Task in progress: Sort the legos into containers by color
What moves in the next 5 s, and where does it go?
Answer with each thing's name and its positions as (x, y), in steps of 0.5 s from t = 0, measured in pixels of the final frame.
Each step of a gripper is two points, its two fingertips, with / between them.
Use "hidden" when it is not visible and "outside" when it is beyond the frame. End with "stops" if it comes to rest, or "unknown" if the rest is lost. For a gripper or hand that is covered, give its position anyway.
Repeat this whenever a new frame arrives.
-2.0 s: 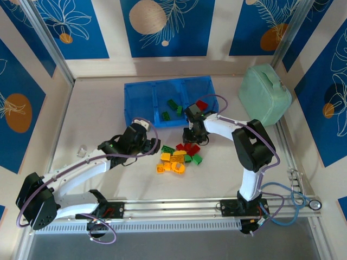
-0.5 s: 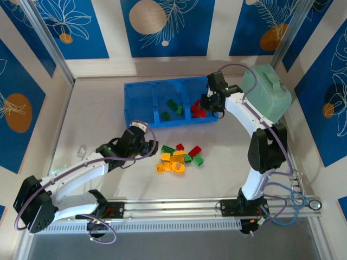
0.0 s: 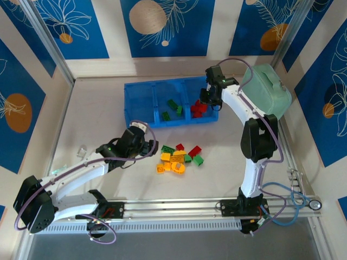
red lego brick: (201, 106) (203, 108) (204, 112) stops
robot's left gripper: (140, 140)/(155, 143) (142, 143)/(156, 146) (149, 148)/(163, 151) (160, 143)/(173, 147) (159, 145)/(168, 148) (143, 142)/(157, 144) (143, 145)/(157, 148) (145, 146)/(160, 150) (150, 142)/(160, 144) (161, 119)/(171, 122) (167, 111)/(177, 115)
robot's right gripper: (204, 102)/(208, 102) (200, 98)/(210, 99) (199, 103)/(212, 104) (200, 116)/(213, 118) (201, 119)/(213, 120) (202, 118)/(214, 119) (204, 118)/(216, 120) (204, 119)/(217, 121) (207, 121)/(219, 123) (208, 127)/(220, 130) (211, 129)/(223, 132)

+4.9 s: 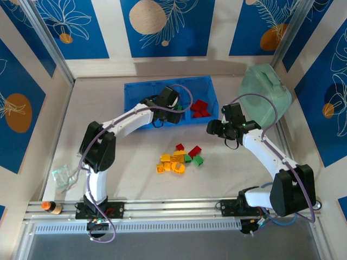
long red lego brick: (195, 151) (195, 151) (195, 152) (195, 153) (195, 154) (196, 148) (202, 119) (205, 103) hidden (202, 101) (202, 101)
square green lego brick: (197, 160) (197, 160) (198, 160) (199, 161) (202, 162) (207, 163) stops
robot's left gripper: (166, 114)/(176, 117) (168, 104)/(180, 109) (163, 103)/(177, 108) (147, 119)/(162, 123) (138, 133)/(153, 136) (136, 136)/(151, 138) (138, 145)/(153, 148) (144, 156)/(158, 160) (149, 166)/(162, 170) (152, 169)/(164, 171) (152, 168)/(161, 169)
robot's right gripper: (211, 129)/(223, 131) (206, 132)/(220, 135) (199, 141)/(214, 143) (192, 148)/(206, 149) (193, 151)/(203, 151) (193, 145)/(199, 145) (204, 109)/(209, 110) (205, 94)/(210, 95) (200, 99)/(214, 101) (201, 115)/(214, 117) (200, 114)/(213, 117)

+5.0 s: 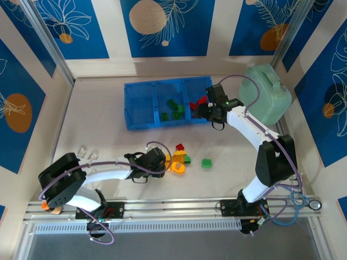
small yellow lego brick: hidden hidden (163, 151) (154, 130) (144, 110) (142, 103) (141, 101) stops
rounded yellow lego brick: (178, 168) (178, 168) (178, 168) (178, 168) (178, 168) hidden hidden hidden (152, 125) hidden hidden
robot's left gripper: (152, 168)/(161, 170) (154, 165)/(159, 167) (155, 150)/(160, 150) (142, 127)/(148, 127) (138, 116)/(151, 115) (136, 127)/(150, 126) (126, 142)/(140, 141) (124, 145)/(138, 144) (122, 151)/(135, 149) (119, 161)/(132, 159) (122, 163)/(136, 162)
robot's right gripper: (200, 114)/(213, 117) (200, 121)/(213, 124) (203, 130)/(216, 133) (201, 138)/(214, 140) (193, 144)/(208, 143) (179, 163)/(191, 155) (175, 174)/(184, 164) (177, 170)/(182, 166) (160, 140)/(166, 136) (147, 114)/(153, 110) (146, 108)/(152, 105)

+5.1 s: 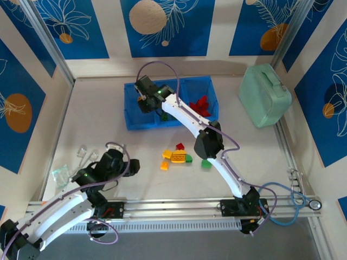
small yellow lego brick: (165, 166) (165, 166) (165, 166) hidden hidden hidden hidden hidden hidden hidden (136, 120)
robot's left gripper: (123, 163)/(137, 163) (131, 162)/(145, 163) (147, 160)/(161, 164) (161, 160)/(173, 164) (162, 164)/(168, 167) (153, 145)/(158, 146) (140, 119)/(145, 119) (135, 109)/(147, 109) (141, 113)/(157, 115) (152, 141)/(166, 145) (157, 147)/(171, 150)
robot's right gripper: (145, 107)/(151, 104) (144, 105)/(158, 97) (161, 105)/(178, 99) (185, 126)/(201, 123) (189, 129)/(204, 128) (191, 133)/(206, 132) (195, 136)/(210, 136) (199, 140)/(214, 140) (200, 140)/(215, 140) (197, 141)/(212, 141) (197, 140)/(212, 140)

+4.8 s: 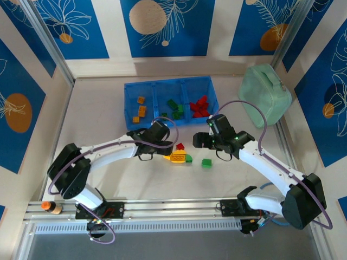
small yellow lego brick: (168, 155) hidden hidden hidden hidden hidden hidden (149, 119) stops
robot's left gripper: (155, 145)/(169, 148) (159, 151)/(172, 154) (155, 149)/(167, 152) (152, 147)/(166, 150) (156, 152)/(166, 156) (154, 146)/(161, 148) (138, 115)/(145, 115) (137, 112)/(151, 112) (159, 141)/(174, 145) (168, 154)/(181, 156) (173, 158)/(181, 159)

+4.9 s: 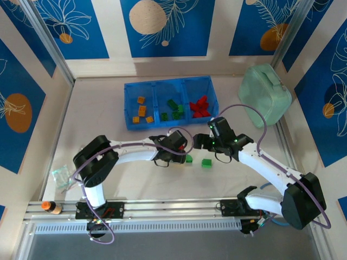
robot's left gripper: (172, 157)/(181, 158) (173, 158)/(178, 158) (151, 135)/(156, 135) (135, 115)/(140, 114) (131, 111)/(145, 111) (167, 137)/(179, 142) (173, 147)/(183, 153) (178, 150)/(186, 154) (180, 151)/(188, 155) (178, 154)/(184, 158) (178, 154)/(182, 156)

